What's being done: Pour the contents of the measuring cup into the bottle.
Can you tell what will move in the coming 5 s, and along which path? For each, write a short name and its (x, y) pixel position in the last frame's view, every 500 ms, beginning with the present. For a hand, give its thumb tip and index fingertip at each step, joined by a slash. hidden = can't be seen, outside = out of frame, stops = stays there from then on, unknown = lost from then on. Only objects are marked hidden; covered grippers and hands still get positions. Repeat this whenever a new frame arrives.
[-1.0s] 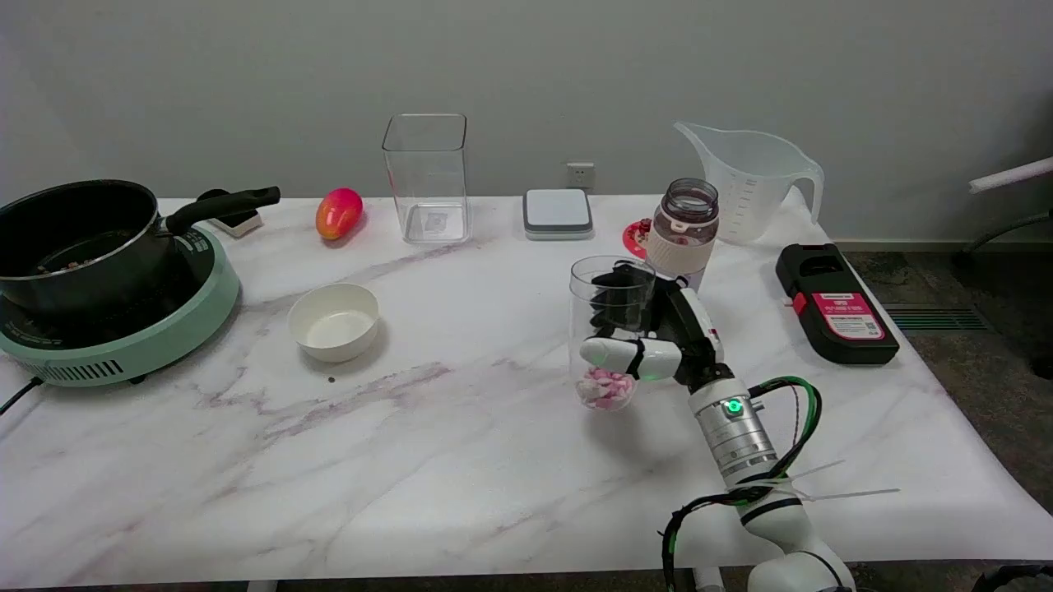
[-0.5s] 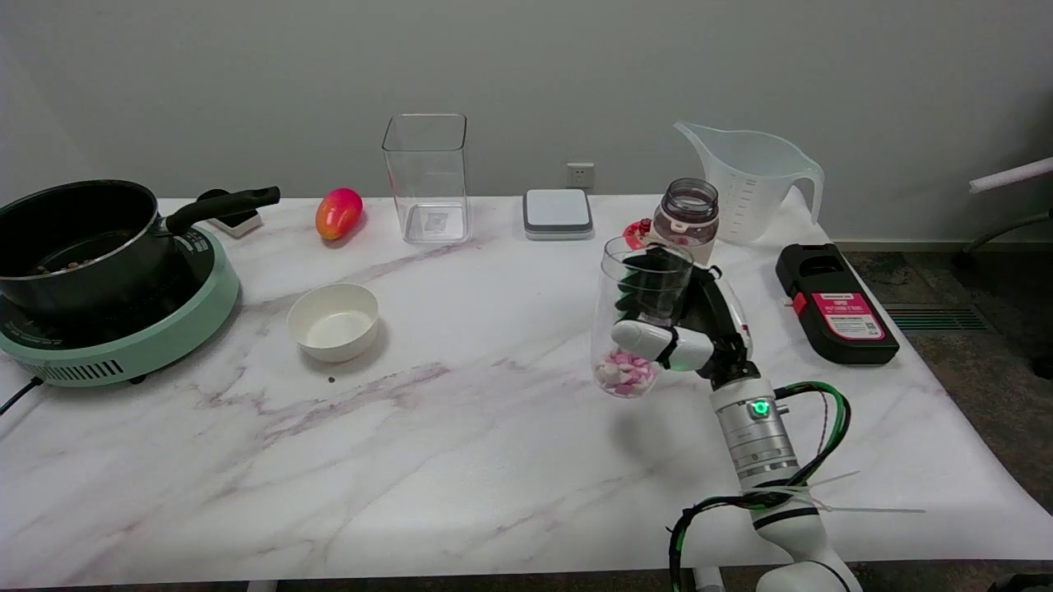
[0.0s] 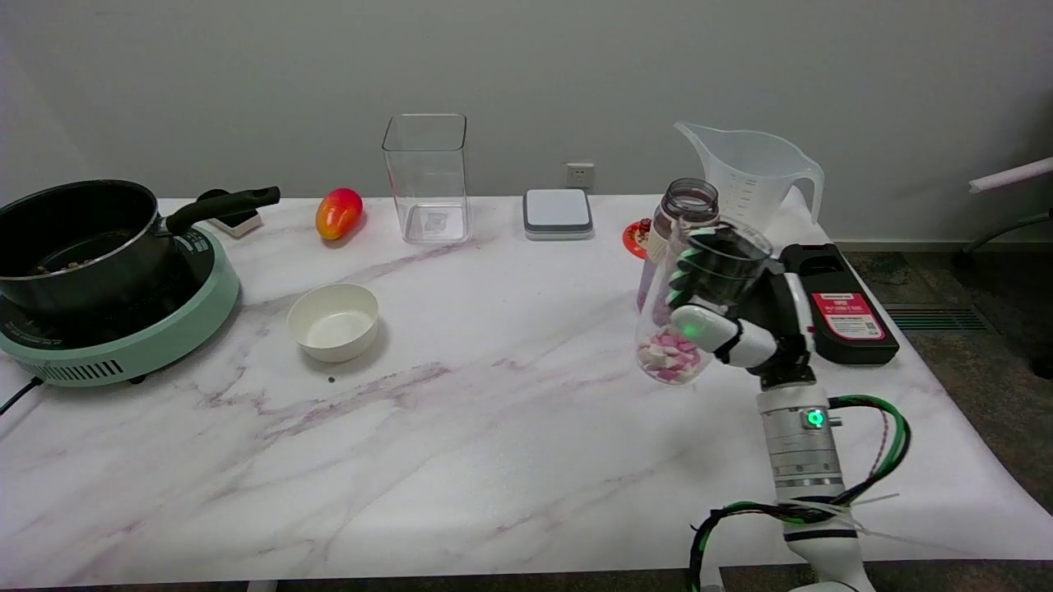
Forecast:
clear cylindrical measuring cup: (699, 298) (798, 270) (851, 222) (866, 195) (855, 183) (845, 172) (829, 163) (813, 155) (798, 149) (783, 155) (776, 160)
five-fingered robot hand: (673, 317)/(688, 240) (763, 294)/(783, 237) (809, 239)/(842, 175) (820, 215)/(855, 144) (807, 212)/(838, 136) (794, 209)/(821, 127) (781, 207)/(803, 118) (768, 204)/(784, 110) (759, 200)/(763, 107) (746, 206)/(743, 113) (741, 211)/(733, 122)

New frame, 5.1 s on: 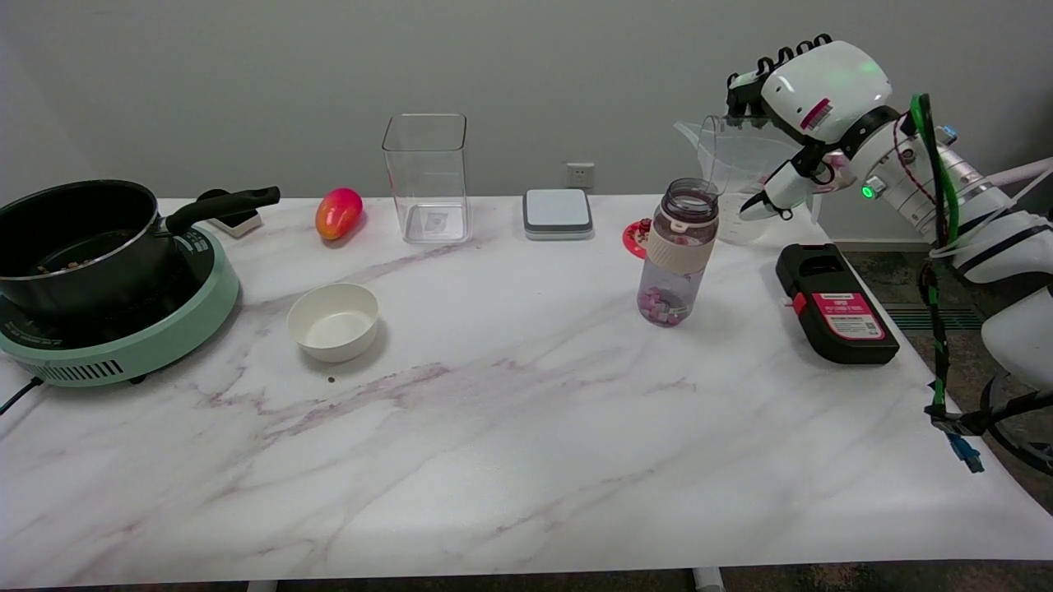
clear cylindrical measuring cup: (775, 161) (776, 159) (777, 157) (778, 156) (776, 153) (764, 146) stops
five-fingered robot hand: (740, 212)/(732, 123) (746, 209)/(736, 121) (749, 207)/(739, 120) (752, 206)/(740, 120) (752, 204)/(738, 118) (745, 196)/(730, 112) (742, 195)/(727, 113) (743, 194)/(726, 112) stops

